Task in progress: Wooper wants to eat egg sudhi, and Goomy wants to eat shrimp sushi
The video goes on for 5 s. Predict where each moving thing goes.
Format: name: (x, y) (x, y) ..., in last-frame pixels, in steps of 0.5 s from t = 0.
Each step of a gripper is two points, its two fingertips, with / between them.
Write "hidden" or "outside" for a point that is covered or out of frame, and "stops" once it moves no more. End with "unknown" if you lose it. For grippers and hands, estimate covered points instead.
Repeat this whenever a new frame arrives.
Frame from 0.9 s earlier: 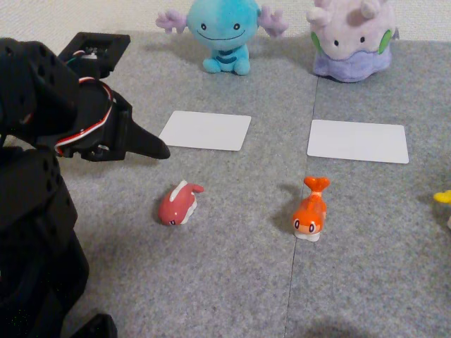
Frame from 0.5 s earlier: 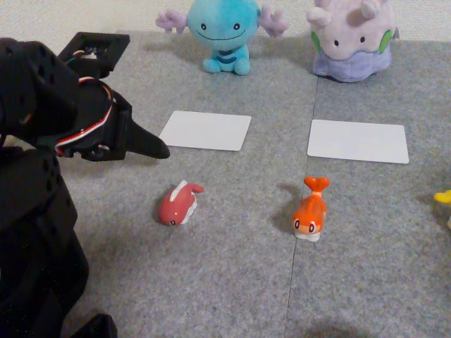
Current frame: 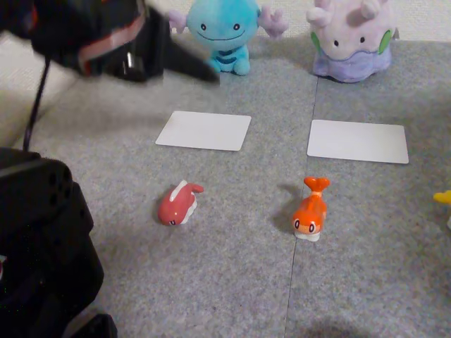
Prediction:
yellow fish-shaped sushi toy: (449, 208) (449, 208) (449, 208) (449, 208) (446, 215) (429, 207) (367, 120) (248, 70) (204, 96) (203, 115) (204, 118)
gripper: (151, 106)/(195, 107) (262, 54)/(318, 43) (406, 142)/outside (407, 213)/outside (422, 238)/outside (427, 245)/(437, 246) (383, 182)/(391, 183) (252, 79)/(258, 80) (178, 97)/(183, 98) (206, 138)/(211, 138) (202, 139)/(232, 141)

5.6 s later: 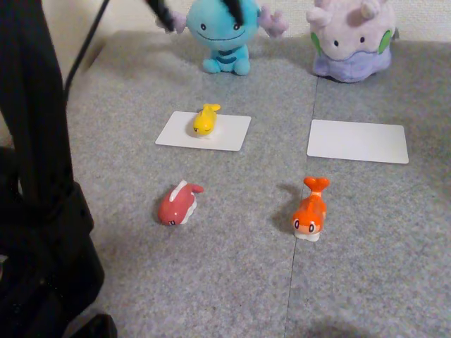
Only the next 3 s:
orange fish-shaped sushi toy: (310, 212) (310, 212) (310, 212) (310, 212) (321, 311) hidden hidden
gripper: (178, 47)/(220, 46) (251, 102)/(307, 104) (292, 224)/(347, 241) (292, 228)/(325, 237) (293, 238)/(294, 239) (290, 230)/(301, 234) (293, 216)/(337, 228)

